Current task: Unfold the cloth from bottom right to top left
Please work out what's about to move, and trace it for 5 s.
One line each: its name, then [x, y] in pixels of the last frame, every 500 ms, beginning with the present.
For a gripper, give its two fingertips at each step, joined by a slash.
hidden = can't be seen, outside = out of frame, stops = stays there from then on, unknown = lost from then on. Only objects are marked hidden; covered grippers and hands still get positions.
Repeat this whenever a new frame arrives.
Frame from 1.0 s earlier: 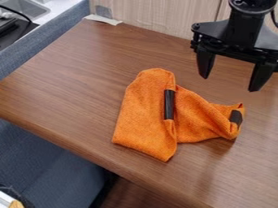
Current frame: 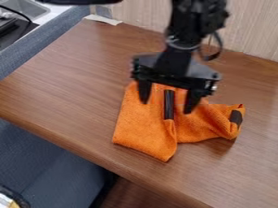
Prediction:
orange cloth with black tabs: [168, 115] [169, 114] [169, 114] [169, 112] [169, 110] [159, 106] [148, 101] [145, 105] stops
black robot gripper: [144, 103]/[186, 114] [148, 113]/[177, 121] [153, 117]/[171, 122] [158, 112]/[172, 115] [164, 106]/[173, 109] [120, 94]/[128, 96] [76, 83]/[83, 83] [64, 103]/[70, 103] [56, 103]/[69, 104] [44, 88]/[76, 89] [38, 67]/[77, 68]

